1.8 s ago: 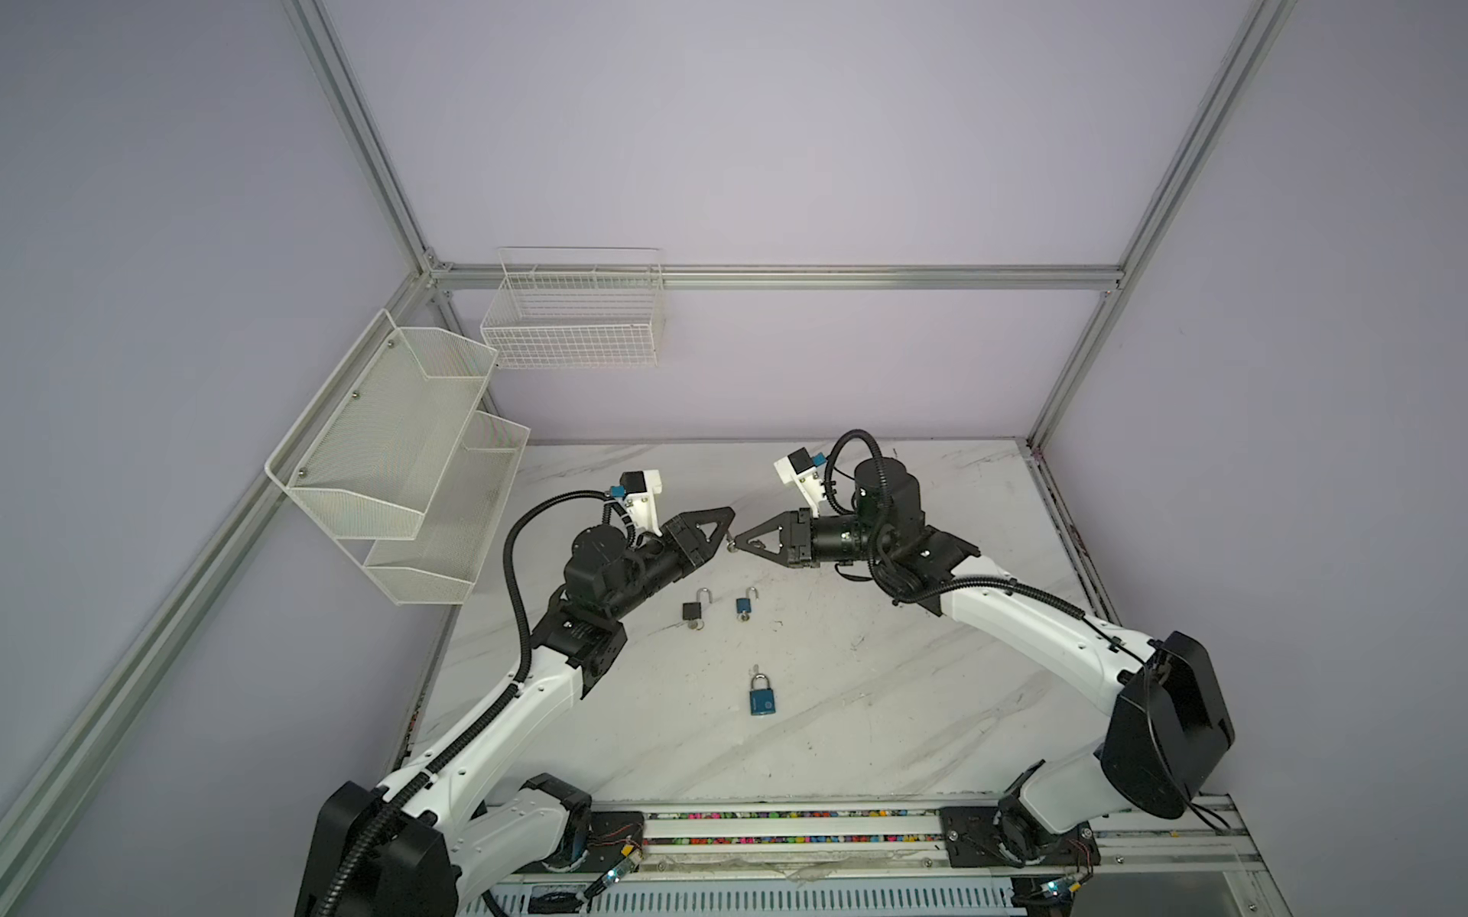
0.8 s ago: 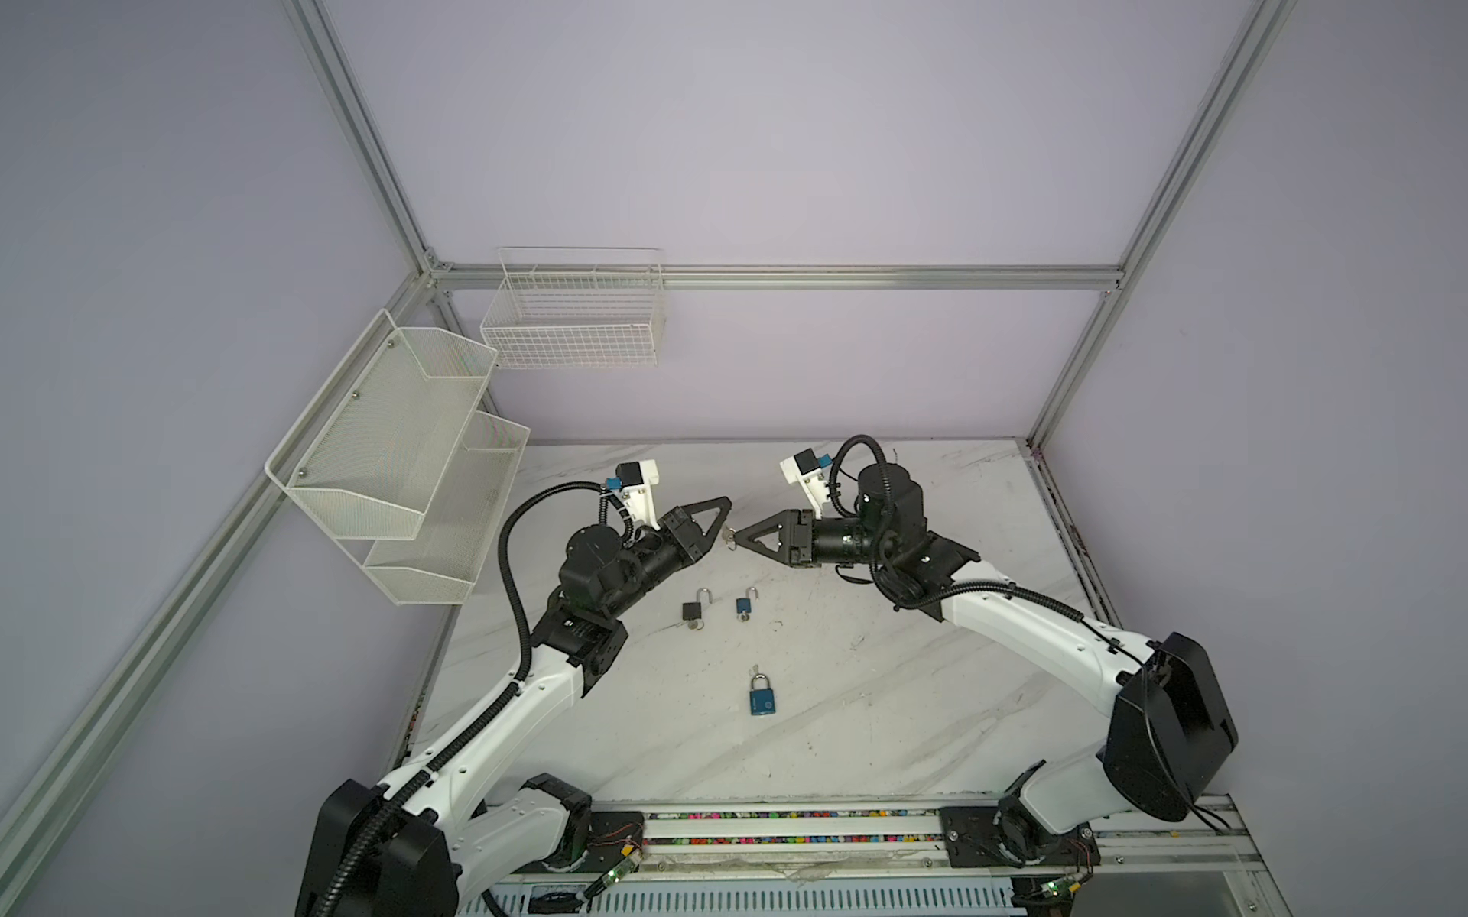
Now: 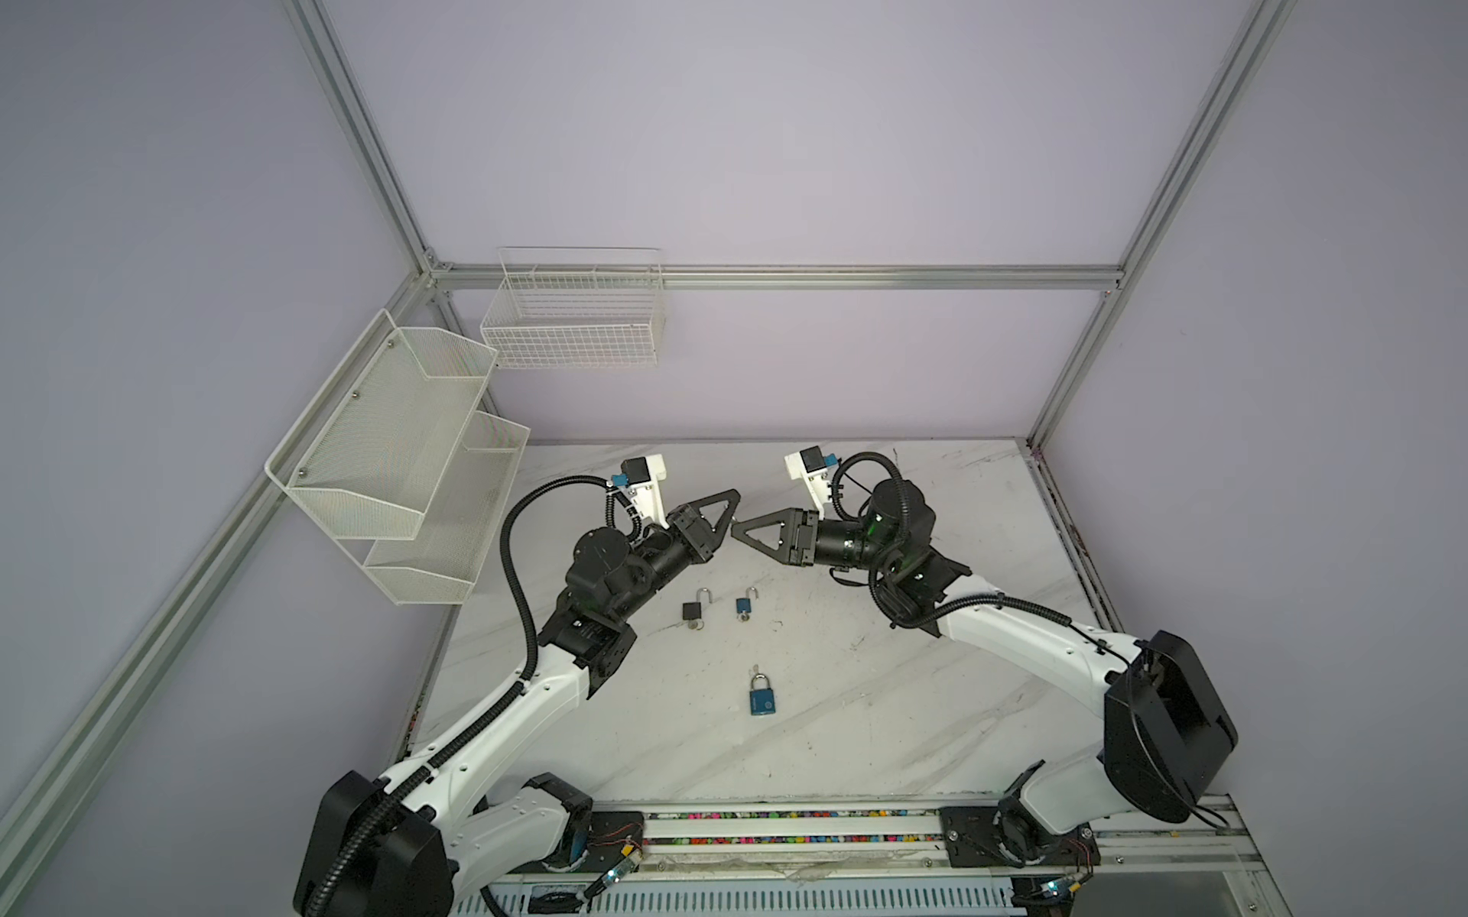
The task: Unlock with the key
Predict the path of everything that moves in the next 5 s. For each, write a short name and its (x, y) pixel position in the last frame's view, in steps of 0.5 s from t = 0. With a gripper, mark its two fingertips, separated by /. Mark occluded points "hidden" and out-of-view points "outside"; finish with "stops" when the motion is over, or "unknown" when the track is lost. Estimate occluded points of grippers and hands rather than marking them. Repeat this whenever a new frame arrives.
small silver key: (727, 530) (727, 530) (729, 527) (727, 523) (727, 525) (728, 525) (740, 532) (788, 573) (818, 627) (828, 644) (835, 640)
robot's left gripper: (738, 495)/(738, 495) (736, 493)/(737, 493) (735, 491)/(735, 491) (734, 490)/(734, 489) (733, 489)/(734, 489) (733, 488)/(733, 488) (719, 496)/(733, 492) (725, 601)/(754, 593) (744, 686)/(784, 686) (738, 704)/(775, 705) (749, 705)/(780, 705)
robot's right gripper: (733, 532)/(735, 533) (734, 533)/(735, 533) (734, 531)/(735, 532) (732, 524)/(735, 526) (730, 528)/(732, 529) (731, 529)/(731, 529) (742, 531)/(743, 531) (797, 584)/(799, 584) (831, 650)/(833, 650) stops

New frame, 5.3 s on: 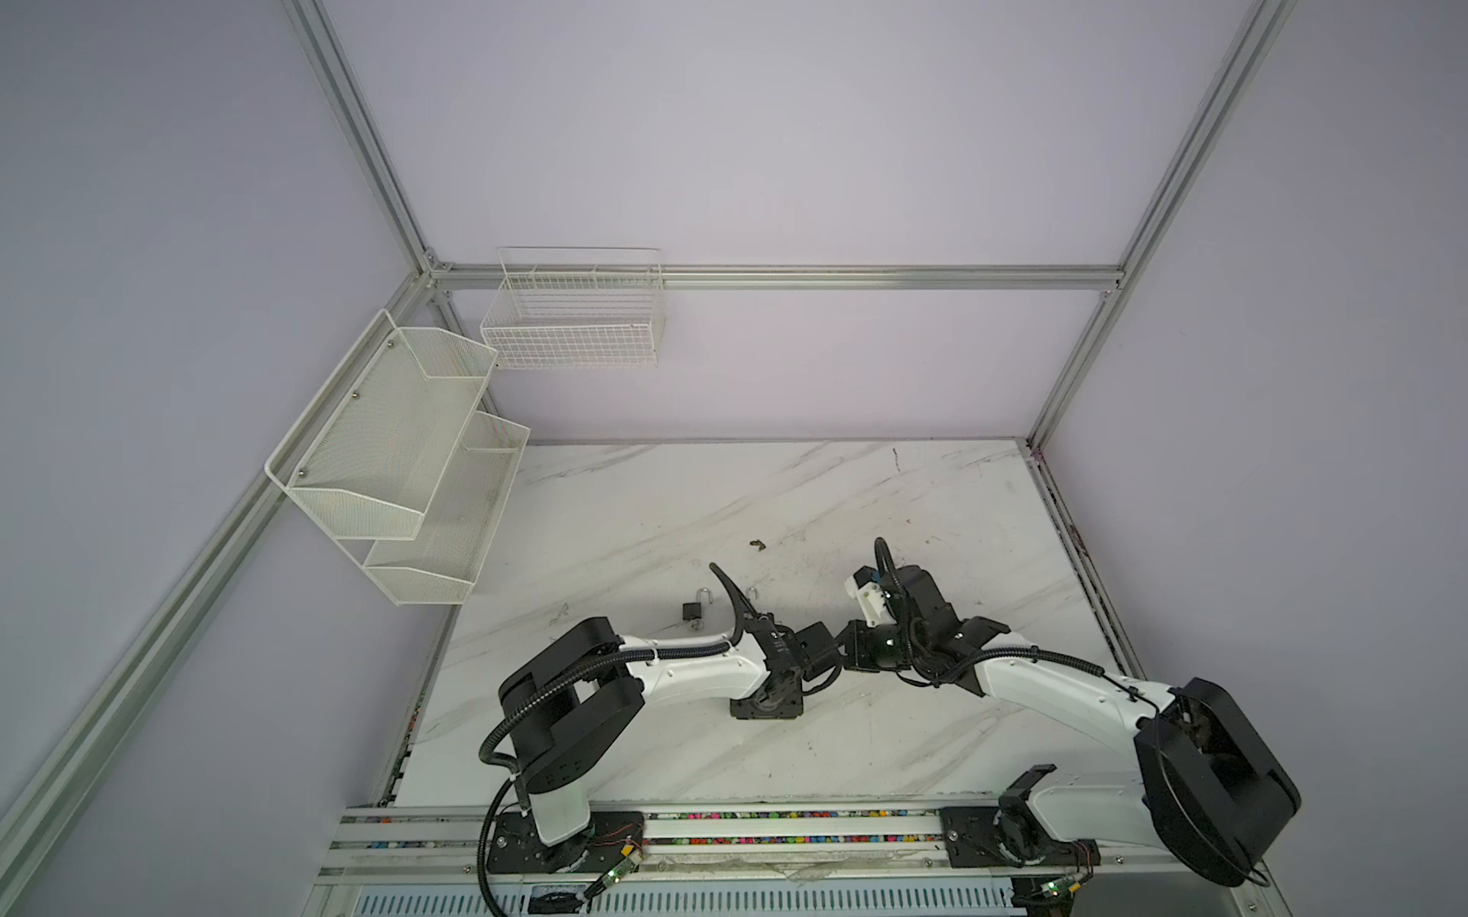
small silver key: (835, 640) (817, 644) (799, 648) (783, 620) (773, 615) (776, 609) (777, 603) (775, 596) (773, 594) stops
robot's left gripper: (751, 704)/(778, 704) (755, 701)/(774, 700) (757, 613)/(775, 603) (755, 598)/(771, 586) (755, 592)/(771, 579) (758, 585)/(774, 572) stops
robot's right gripper: (826, 651)/(828, 651) (826, 648)/(828, 648) (819, 655)/(821, 655) (781, 623)/(783, 622) (777, 621)/(779, 621) (779, 615)/(781, 615) (785, 608)/(787, 608) (777, 603)/(779, 602) stops

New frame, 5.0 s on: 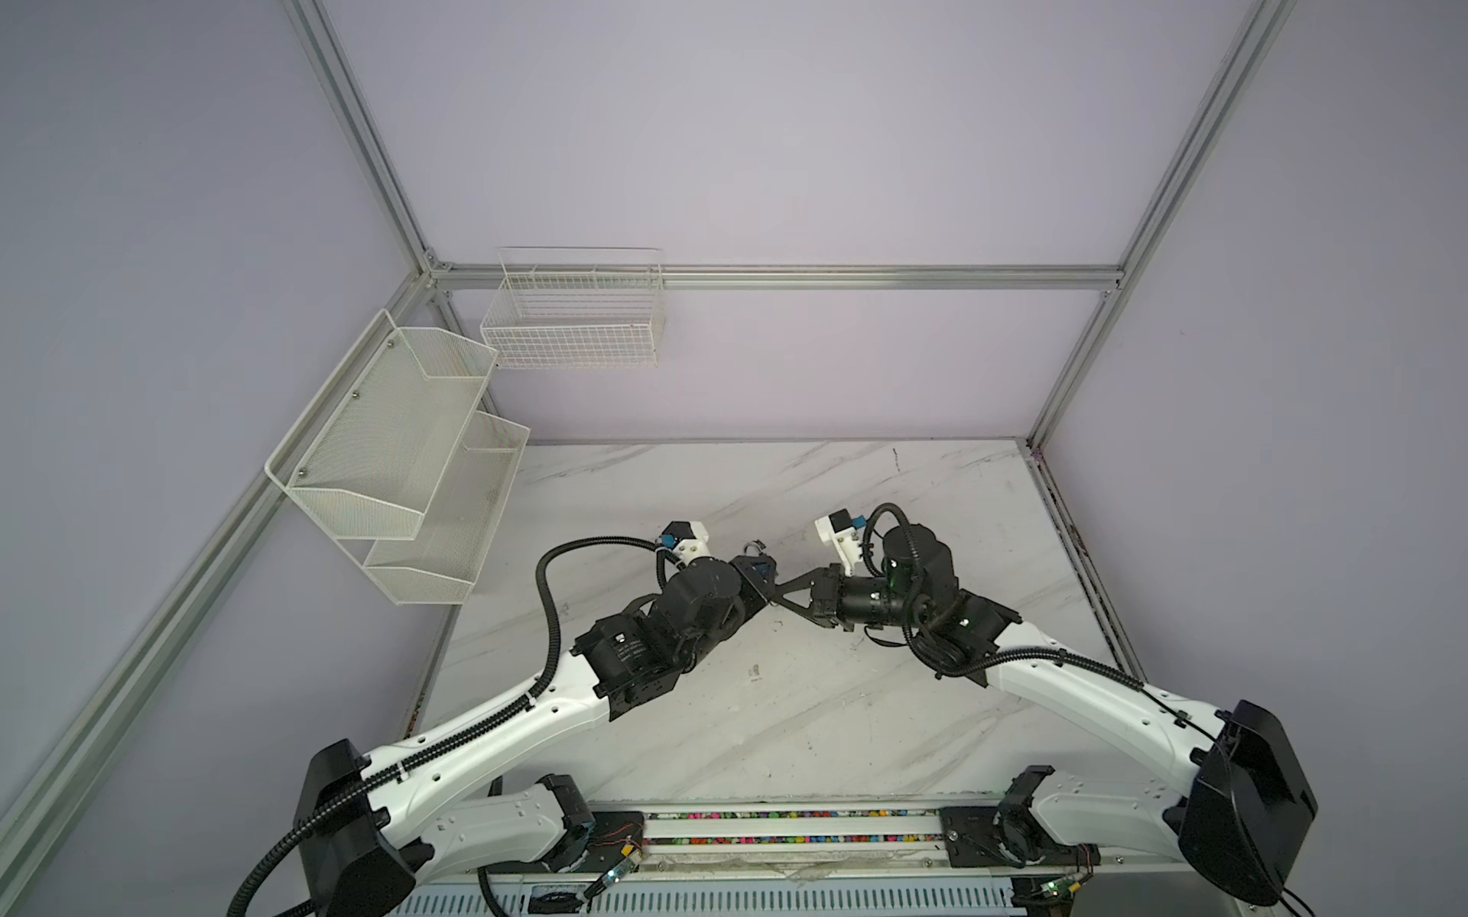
large blue padlock: (759, 562) (762, 552) (752, 559) (750, 564) (773, 562) (775, 573) (778, 579) (787, 571) (805, 566) hidden (794, 608)
small silver key: (766, 587) (768, 580) (762, 582) hidden hidden hidden hidden hidden hidden hidden (796, 628)
robot's left gripper: (760, 579)/(774, 567) (764, 566)/(776, 554) (749, 570)/(764, 560) (745, 567)/(764, 569) (769, 558)/(787, 567) (768, 568)/(785, 579) (769, 573)/(786, 586) (767, 572)/(785, 583) (796, 577)/(815, 577) (790, 606)/(808, 606) (776, 603)/(814, 600)
robot's right gripper: (769, 595)/(770, 596) (773, 586)/(773, 587) (781, 573)/(789, 577) (793, 541)/(819, 537) (762, 533)/(796, 525) (778, 538)/(814, 527) (791, 547)/(826, 535) (818, 547)/(853, 538) (859, 524)/(902, 529) (872, 513)/(912, 524) (880, 515)/(919, 526)

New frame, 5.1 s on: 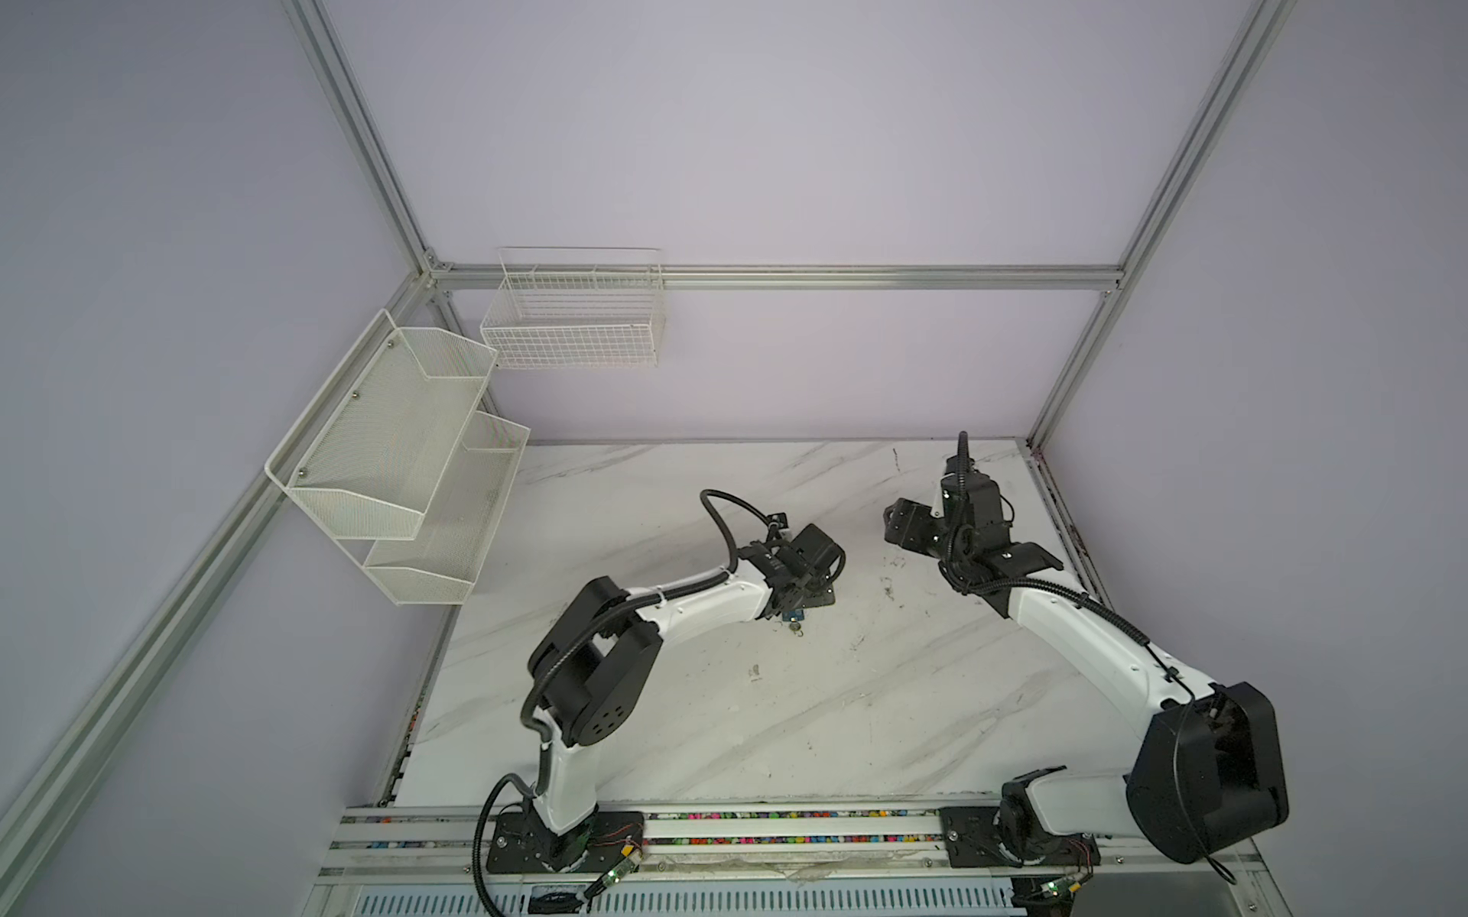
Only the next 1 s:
robot's left gripper: (766, 591)/(818, 583) (537, 539)/(597, 513) (553, 585)/(610, 577)
robot's right gripper: (889, 511)/(931, 524) (973, 511)/(1026, 535) (947, 525)/(999, 534)

